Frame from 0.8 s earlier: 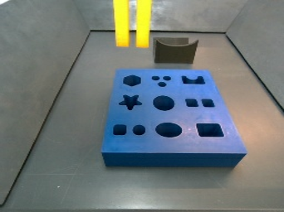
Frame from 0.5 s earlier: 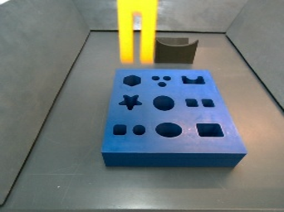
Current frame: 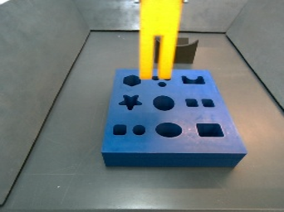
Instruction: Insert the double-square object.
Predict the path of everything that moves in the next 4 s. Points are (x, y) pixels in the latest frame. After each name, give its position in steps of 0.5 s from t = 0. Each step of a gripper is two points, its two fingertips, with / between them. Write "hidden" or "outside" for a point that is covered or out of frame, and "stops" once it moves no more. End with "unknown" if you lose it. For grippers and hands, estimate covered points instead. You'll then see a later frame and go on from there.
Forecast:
yellow double-square peg: (158, 25) (173, 37) (187, 42) (200, 47) (211, 50) (215, 51) (216, 58) (218, 62) (218, 65)
robot gripper: (138, 2)/(185, 2) (152, 15)/(202, 15) (167, 22)/(215, 21) (183, 29)/(229, 28) (194, 33)/(239, 32) (199, 35)/(243, 34) (201, 43)/(244, 42) (203, 48)/(244, 47) (203, 50)/(245, 50)

